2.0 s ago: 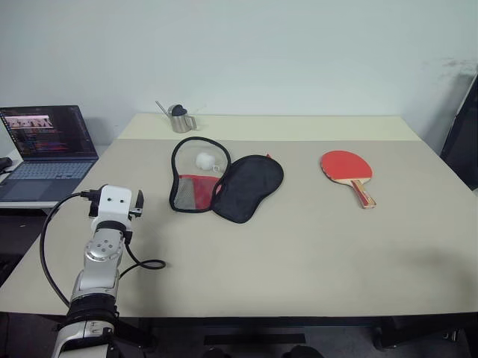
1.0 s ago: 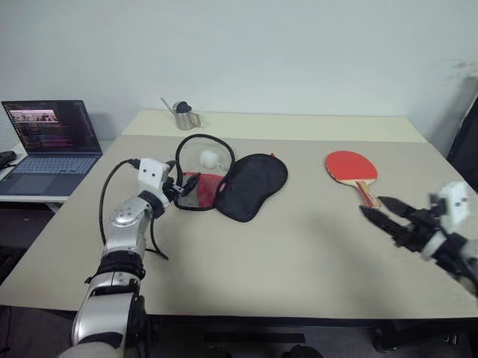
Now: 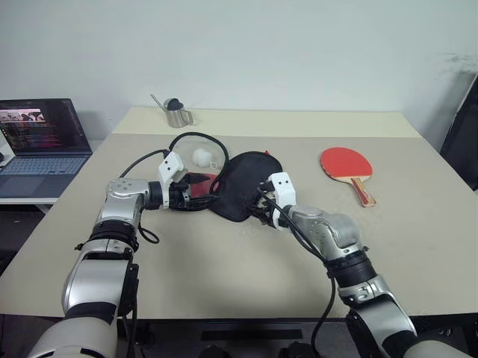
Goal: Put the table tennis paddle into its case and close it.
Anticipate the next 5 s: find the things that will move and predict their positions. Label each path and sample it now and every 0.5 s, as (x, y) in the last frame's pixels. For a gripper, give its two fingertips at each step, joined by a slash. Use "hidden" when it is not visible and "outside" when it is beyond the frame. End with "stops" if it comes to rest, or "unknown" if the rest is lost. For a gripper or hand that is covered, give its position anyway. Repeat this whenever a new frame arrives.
red and black paddle case: (223, 181) (223, 181) (220, 177) (240, 194) (265, 202) (271, 203) stops
white plush zipper charm: (205, 160) (205, 160) (205, 160) (212, 163) (230, 170) (235, 172) stops
left gripper: (210, 177)/(220, 197) (210, 177)/(220, 197) (211, 177)/(221, 198) (233, 191)/(238, 216) (243, 198)/(247, 222) (246, 198)/(249, 223) (251, 195)/(254, 220) (261, 188)/(266, 213) (267, 175)/(274, 199) stops
right gripper: (243, 206)/(255, 192) (239, 207)/(246, 195) (234, 210)/(238, 203) (274, 223)/(277, 218) (305, 228)/(309, 224) (315, 224)/(321, 214) (331, 213)/(346, 196) (360, 204)/(382, 191) (349, 194)/(369, 182) (351, 196)/(367, 188) (364, 204)/(374, 199)

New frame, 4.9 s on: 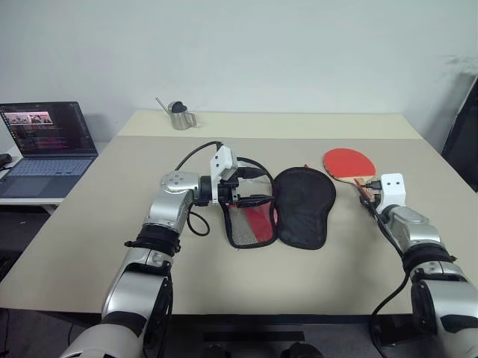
red table tennis paddle: (352, 170) (364, 199) (367, 209) (367, 213) (364, 211) (366, 181) (305, 178) (301, 190) (303, 194) stops
left gripper: (267, 173)/(275, 198) (272, 175)/(280, 200) (276, 177)/(283, 202) (277, 177)/(282, 203) (273, 176)/(280, 201) (257, 171)/(266, 195) (244, 166)/(254, 190) (243, 166)/(252, 189) (238, 167)/(248, 190) (229, 169)/(240, 191) (219, 170)/(232, 191)
right gripper: (361, 197)/(370, 193) (379, 231)/(393, 222) (376, 236)/(393, 223) (370, 237)/(387, 220) (368, 234)/(382, 218) (366, 207)/(379, 194) (307, 203)/(319, 196) (299, 214)/(311, 208) (300, 213)/(316, 204) (300, 207)/(321, 195) (300, 202)/(325, 185)

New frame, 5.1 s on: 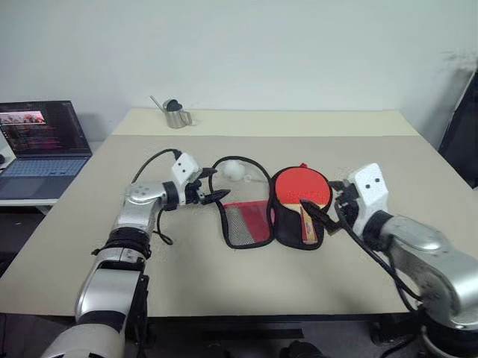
red table tennis paddle: (304, 196) (304, 196) (304, 196) (304, 196) (304, 196) (304, 196) (303, 196) (299, 196) (297, 197) (294, 199) (286, 217)
red and black paddle case: (271, 204) (271, 204) (275, 204) (291, 204) (305, 206) (305, 206) (303, 206) (299, 206) (296, 206) (294, 207) (288, 228)
left gripper: (217, 171)/(231, 191) (187, 174)/(204, 190) (210, 194)/(225, 211) (261, 194)/(273, 213) (285, 182)/(294, 205) (269, 177)/(277, 200) (263, 173)/(270, 198) (264, 173)/(271, 198) (262, 178)/(268, 203) (249, 205)/(250, 232) (247, 219)/(244, 248)
right gripper: (300, 201)/(326, 183) (300, 210)/(324, 187) (304, 212)/(327, 188) (315, 211)/(341, 189) (326, 212)/(354, 195) (323, 211)/(350, 199) (312, 212)/(337, 197) (307, 213)/(329, 197) (304, 214)/(322, 200) (300, 217)/(310, 216) (298, 240)/(305, 237)

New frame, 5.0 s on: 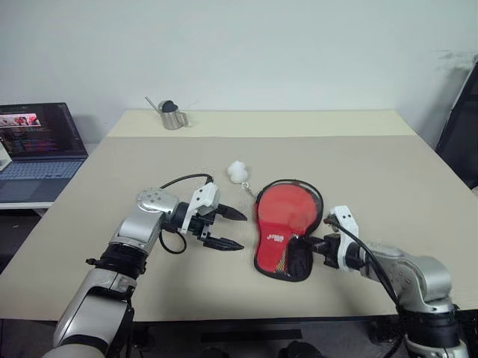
red table tennis paddle: (286, 217) (291, 240) (295, 239) (297, 239) stops
red and black paddle case: (288, 228) (291, 254) (299, 254) stops
white plush zipper charm: (238, 172) (246, 188) (249, 191) (249, 191) (249, 191) (249, 191) (249, 191) (251, 191) (253, 190) (265, 185) (279, 181)
left gripper: (247, 219)/(244, 248) (250, 225)/(246, 253) (252, 227)/(247, 256) (253, 229)/(248, 258) (251, 212)/(251, 240) (236, 180)/(248, 199) (243, 180)/(255, 191) (251, 187)/(260, 196) (252, 187)/(259, 196) (262, 184)/(269, 192) (277, 180)/(283, 188)
right gripper: (298, 240)/(305, 237) (302, 267)/(308, 263) (312, 266)/(318, 260) (326, 254)/(340, 251) (306, 236)/(329, 223) (278, 229)/(303, 215) (269, 227)/(295, 214) (269, 228)/(294, 216) (275, 234)/(300, 222) (278, 238)/(302, 228) (277, 242)/(302, 233)

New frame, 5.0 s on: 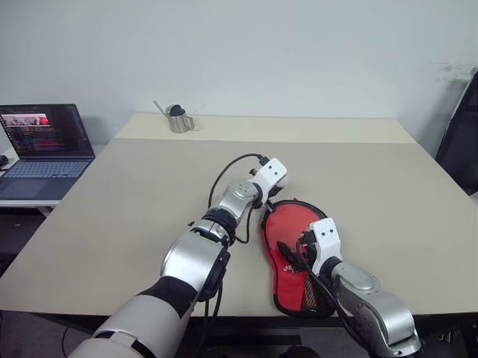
white plush zipper charm: (279, 181) hidden hidden hidden (310, 194) stops
left gripper: (277, 180)/(283, 188) (294, 178)/(299, 185) (297, 174)/(304, 183) (292, 167)/(303, 178) (287, 160)/(303, 174) (285, 182)/(296, 202) (287, 220)/(290, 245) (293, 222)/(297, 248) (300, 225)/(304, 250) (304, 227)/(309, 252) (305, 226)/(311, 251)
right gripper: (277, 242)/(302, 233) (275, 245)/(302, 238) (273, 247)/(302, 240) (273, 247)/(301, 239) (273, 247)/(301, 239) (293, 247)/(320, 234) (313, 239)/(337, 221) (307, 218)/(330, 204) (301, 196)/(324, 188) (300, 186)/(319, 181) (302, 189)/(314, 185)

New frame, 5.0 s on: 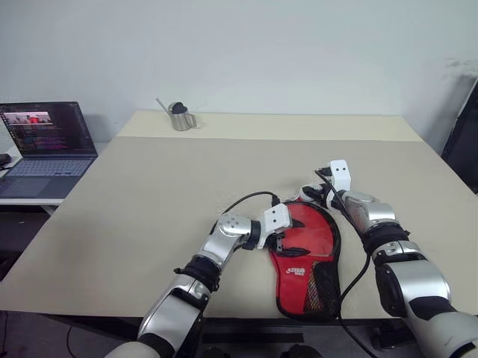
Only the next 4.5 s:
red table tennis paddle: (303, 244) (306, 245) (311, 245) (312, 246) (314, 249) (315, 250) (316, 251) (317, 252) (312, 247) (312, 247)
red and black paddle case: (305, 259) (308, 260) (313, 261) (314, 262) (316, 264) (317, 266) (318, 267) (320, 268) (314, 264) (314, 264)
white plush zipper charm: (311, 194) (321, 192) (367, 219) (387, 270) (376, 328) (358, 354) (329, 350) (326, 341) (329, 339) (332, 342)
left gripper: (305, 226)/(311, 251) (310, 227)/(314, 252) (314, 229)/(319, 255) (315, 231)/(321, 256) (317, 234)/(322, 259) (318, 236)/(324, 261) (319, 236)/(325, 262) (322, 238)/(326, 264) (284, 201)/(294, 224) (269, 184)/(282, 203)
right gripper: (302, 189)/(314, 185) (315, 187)/(323, 185) (361, 213)/(369, 212) (379, 262)/(393, 259) (371, 322)/(385, 318) (365, 354)/(378, 347) (351, 354)/(367, 342) (376, 233)/(406, 219) (356, 210)/(379, 199) (381, 207)/(406, 197)

